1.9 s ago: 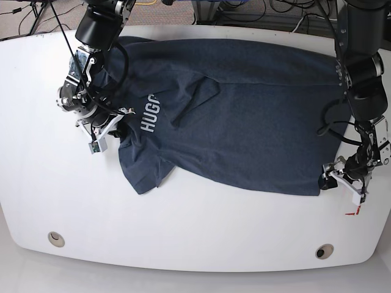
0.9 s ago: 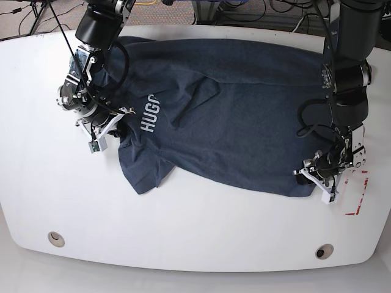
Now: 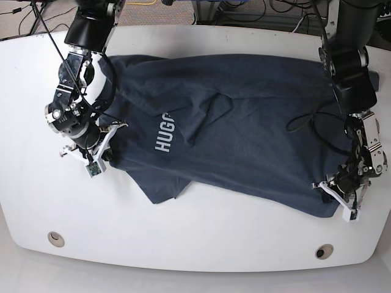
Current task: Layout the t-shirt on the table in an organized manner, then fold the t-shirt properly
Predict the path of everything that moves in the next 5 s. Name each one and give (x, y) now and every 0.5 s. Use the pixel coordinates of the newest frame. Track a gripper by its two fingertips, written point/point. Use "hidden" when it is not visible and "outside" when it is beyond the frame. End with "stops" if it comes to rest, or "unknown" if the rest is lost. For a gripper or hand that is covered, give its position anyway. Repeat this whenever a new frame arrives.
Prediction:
navy blue t-shirt: (231, 127) (235, 156) (238, 211) (236, 233) (233, 254) (235, 233) (216, 182) (211, 162) (211, 152) (223, 192) (220, 240)
robot's left gripper: (326, 201)/(325, 202) (342, 229)/(340, 229) (360, 269)/(359, 269) outside outside (382, 276)/(380, 276) (360, 193)/(359, 193) (360, 125)/(359, 125) (365, 143)/(364, 143) (369, 241)/(368, 241) outside
robot's right gripper: (109, 157)/(109, 157) (96, 184)/(96, 184) (79, 242)/(78, 242) outside outside (43, 247)/(42, 247) (58, 167)/(57, 167) (75, 118)/(74, 118) (73, 134)/(72, 134) (58, 203)/(57, 203) (29, 288)/(28, 288)

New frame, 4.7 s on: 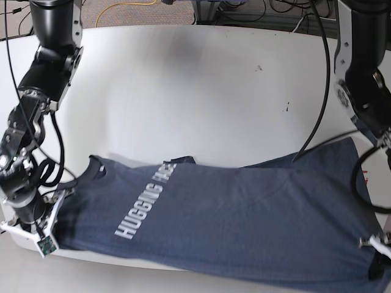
navy blue t-shirt: (229, 214) (214, 258) (214, 255) (226, 225) (199, 165) (206, 142) (215, 133) (223, 128) (229, 123) (229, 119) (230, 117)
robot's left gripper: (377, 282)/(375, 282) outside outside (376, 265)/(375, 265) (356, 172)/(355, 172) (355, 120)/(354, 119) (354, 99)/(353, 99) (361, 90)/(360, 89) (365, 87)/(364, 87) (381, 91)/(358, 83) (386, 97)/(362, 87)
robot's right gripper: (48, 239)/(47, 240) outside outside (26, 233)/(25, 234) (38, 155)/(37, 156) (57, 110)/(57, 110) (67, 101)/(66, 101) (85, 86)/(84, 86) (92, 70)/(91, 70) (102, 50)/(79, 60) (103, 57)/(79, 67)

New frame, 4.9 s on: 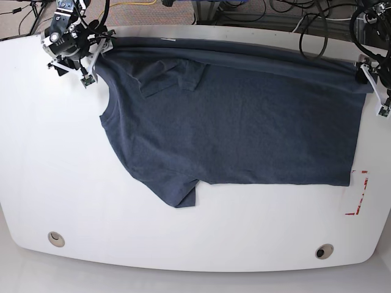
navy blue t-shirt: (230, 117) (232, 115) (233, 114) (226, 115) (226, 115) (226, 115) (226, 115) (226, 117) (208, 124) (203, 122) (203, 118)
robot's left gripper: (386, 95)/(361, 86) (386, 88)/(365, 76) outside/(371, 78) (389, 100)/(368, 92) (385, 97)/(364, 89) (369, 90)/(351, 84) (353, 74)/(347, 73) (332, 90)/(326, 87) (317, 108)/(312, 106) (317, 105)/(312, 102) (331, 123)/(311, 111)
robot's right gripper: (103, 55)/(79, 65) (110, 56)/(85, 67) (114, 56)/(90, 67) (102, 71)/(83, 77) (109, 66)/(91, 71) (121, 78)/(103, 84) (120, 81)/(118, 82) (115, 85)/(113, 85) (95, 79)/(93, 79) (90, 73)/(88, 73) (94, 81)/(68, 86)

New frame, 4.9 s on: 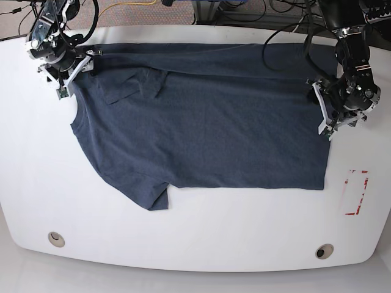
robot's left gripper: (330, 116)/(311, 105) (334, 134)/(313, 122) (334, 135)/(314, 122) (334, 134)/(314, 122) (334, 134)/(314, 122) (334, 134)/(313, 122) (334, 134)/(314, 122) (334, 134)/(313, 121) (334, 133)/(313, 121) (334, 131)/(313, 118) (339, 147)/(318, 135)
robot's right gripper: (92, 76)/(74, 80) (105, 90)/(78, 95) (115, 92)/(88, 98) (129, 103)/(102, 110) (122, 100)/(101, 105) (119, 91)/(100, 96) (110, 92)/(109, 92) (107, 105)/(107, 105) (113, 119)/(112, 119) (123, 117)/(108, 121) (108, 137)/(81, 145)

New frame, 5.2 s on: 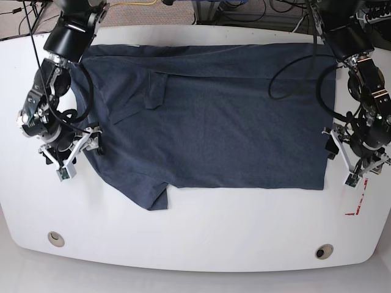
robot's left gripper: (351, 170)/(329, 160) (356, 191)/(333, 181) (364, 184)/(341, 176) (360, 186)/(338, 180) (359, 188)/(340, 193) (343, 176)/(320, 182) (336, 177)/(314, 185) (319, 182)/(305, 186) (311, 183)/(310, 183) (317, 193)/(316, 193) (309, 198)/(307, 198)
robot's right gripper: (101, 155)/(76, 161) (104, 174)/(81, 175) (114, 177)/(93, 176) (115, 175)/(104, 174) (117, 172)/(116, 172) (119, 170)/(118, 170) (119, 170)/(118, 170) (119, 170)/(118, 170) (119, 169)/(118, 169) (116, 169)/(115, 169) (105, 176)/(104, 176)

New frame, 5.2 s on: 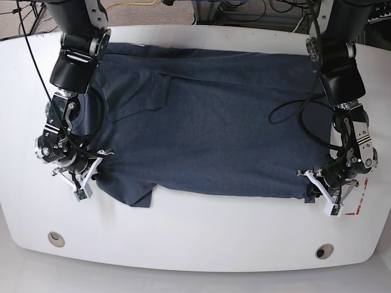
navy blue t-shirt: (204, 124) (204, 116) (204, 105) (203, 93) (203, 89) (203, 89) (203, 89) (202, 89) (199, 94) (197, 104) (197, 104)
robot's left gripper: (312, 197)/(311, 197) (323, 186)/(321, 185) (322, 163)/(321, 163) (325, 135)/(324, 134) (324, 121)/(323, 121) (338, 118)/(318, 109) (343, 134)/(322, 122) (328, 118)/(308, 108) (319, 119)/(300, 111) (318, 130)/(299, 122) (317, 143)/(297, 135)
robot's right gripper: (100, 176)/(98, 177) (93, 164)/(92, 164) (90, 146)/(88, 147) (94, 118)/(93, 118) (101, 104)/(94, 107) (109, 99)/(85, 108) (128, 117)/(104, 125) (122, 107)/(118, 108) (112, 119)/(108, 120) (111, 126)/(91, 131) (119, 154)/(93, 159)

